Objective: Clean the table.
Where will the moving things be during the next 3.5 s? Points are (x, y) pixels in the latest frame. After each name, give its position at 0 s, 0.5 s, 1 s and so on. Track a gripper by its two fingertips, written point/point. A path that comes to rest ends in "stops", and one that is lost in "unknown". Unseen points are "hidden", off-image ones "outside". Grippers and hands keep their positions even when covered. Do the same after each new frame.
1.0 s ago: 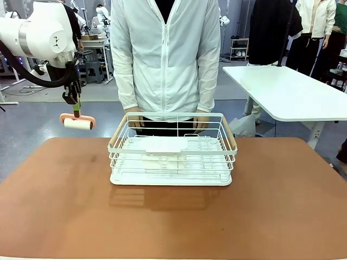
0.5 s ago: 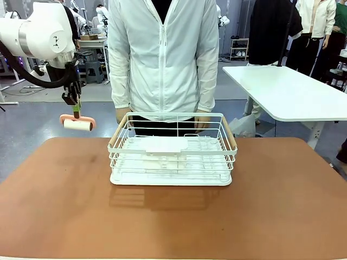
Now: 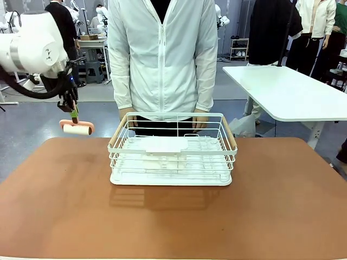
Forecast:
pink lint roller: (76, 124) (79, 142) (77, 149) (75, 152) (75, 156) (75, 159) stops
robot's left gripper: (76, 112)/(75, 115) (76, 130)/(74, 134) (74, 140)/(72, 143) (73, 140)/(68, 151) (65, 140)/(56, 158) (62, 142)/(51, 160) stops

